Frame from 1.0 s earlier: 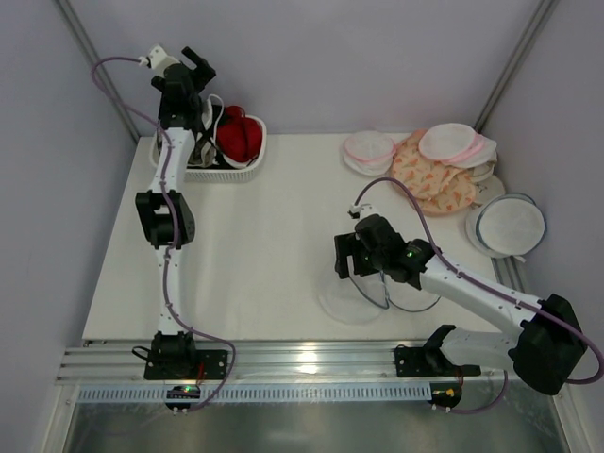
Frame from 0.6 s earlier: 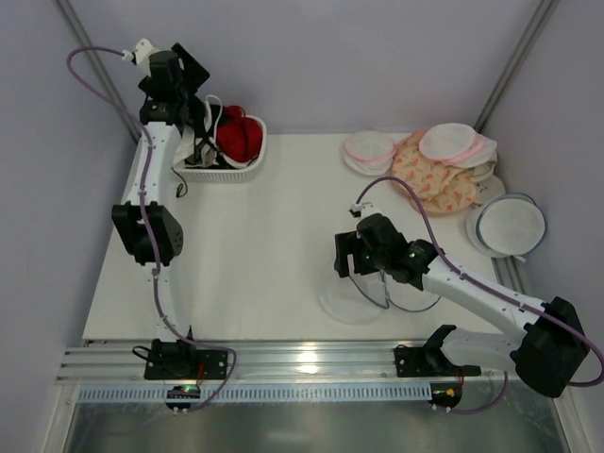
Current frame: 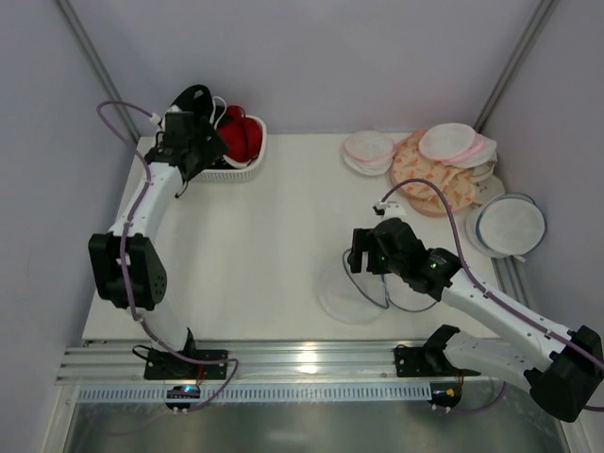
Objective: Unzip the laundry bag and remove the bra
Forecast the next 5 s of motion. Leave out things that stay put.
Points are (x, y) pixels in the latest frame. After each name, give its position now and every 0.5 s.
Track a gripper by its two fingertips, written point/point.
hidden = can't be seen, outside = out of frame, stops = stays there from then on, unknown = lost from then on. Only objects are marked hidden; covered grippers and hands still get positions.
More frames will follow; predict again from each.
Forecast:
white mesh laundry bag with grey zipper: (375, 287) (375, 287) (375, 287) (375, 287) (379, 283) (360, 259) (351, 251) (347, 252) (349, 252) (336, 257) (267, 306)
robot's left gripper: (202, 168)/(227, 149) (247, 213)/(274, 208) (303, 269)/(329, 278) (320, 278)/(347, 291) (334, 285)/(347, 292) (318, 259)/(328, 262) (307, 263)/(317, 265) (304, 266)/(315, 268) (299, 266)/(318, 270) (284, 238)/(314, 241) (227, 245)/(257, 240)
robot's right gripper: (350, 259)/(379, 257) (402, 259)/(429, 277) (426, 267)/(448, 293) (430, 272)/(452, 299) (428, 268)/(451, 293) (428, 270)/(451, 294) (397, 266)/(421, 283) (385, 248)/(395, 256) (402, 243)/(402, 243) (391, 235)/(391, 235) (313, 265)/(313, 264)

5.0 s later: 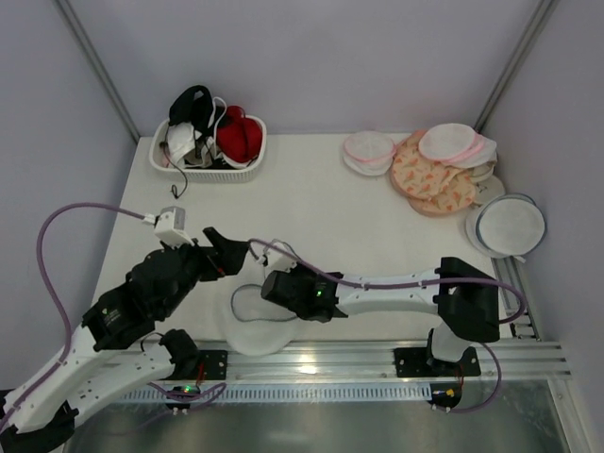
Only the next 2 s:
white mesh laundry bag with grey zipper: (261, 310) (245, 348) (237, 365) stops
robot's left gripper: (219, 247)/(249, 242) (190, 252)/(221, 242) (181, 254)/(212, 242) (190, 251)/(221, 241) (234, 255)/(265, 255)
robot's right gripper: (306, 270)/(306, 270) (269, 309)/(269, 309) (253, 387)/(257, 357) (278, 344)/(291, 313) (316, 267)/(349, 253)

